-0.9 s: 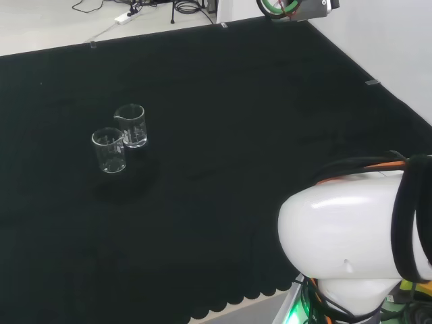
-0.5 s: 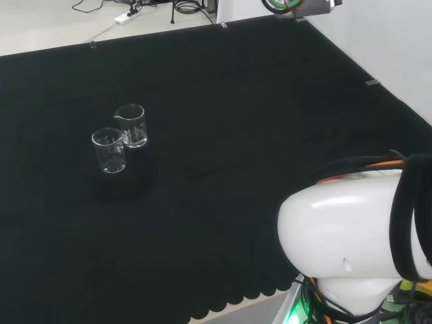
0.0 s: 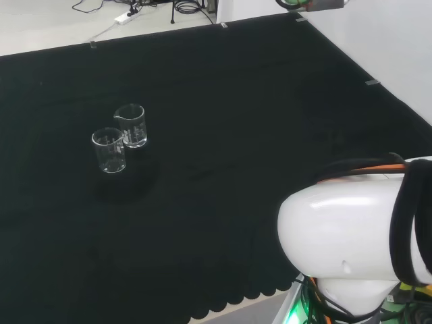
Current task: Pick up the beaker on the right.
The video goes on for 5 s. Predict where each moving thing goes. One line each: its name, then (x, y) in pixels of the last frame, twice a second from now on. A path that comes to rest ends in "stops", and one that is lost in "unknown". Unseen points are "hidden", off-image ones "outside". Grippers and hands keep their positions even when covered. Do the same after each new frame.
robot's hand: outside outside outside (188, 3) (183, 16) (176, 20) (164, 64) (152, 80) (145, 93) (142, 101) (138, 104)

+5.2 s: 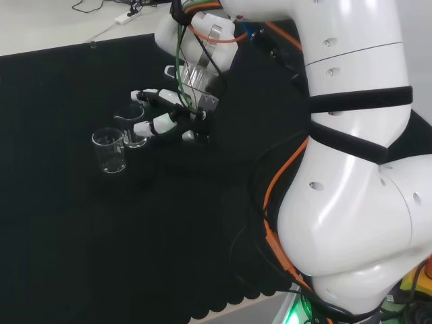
glass beaker with water: (132, 126) (132, 126) (132, 126) (131, 126) (130, 126) (129, 127) (128, 128) (127, 129) (130, 126) (134, 114) (141, 109)
robot's hand: (136, 108) (133, 111) (131, 110) (128, 111) (126, 111) (121, 113) (119, 116) (120, 121) (121, 115) (126, 105) (133, 99)

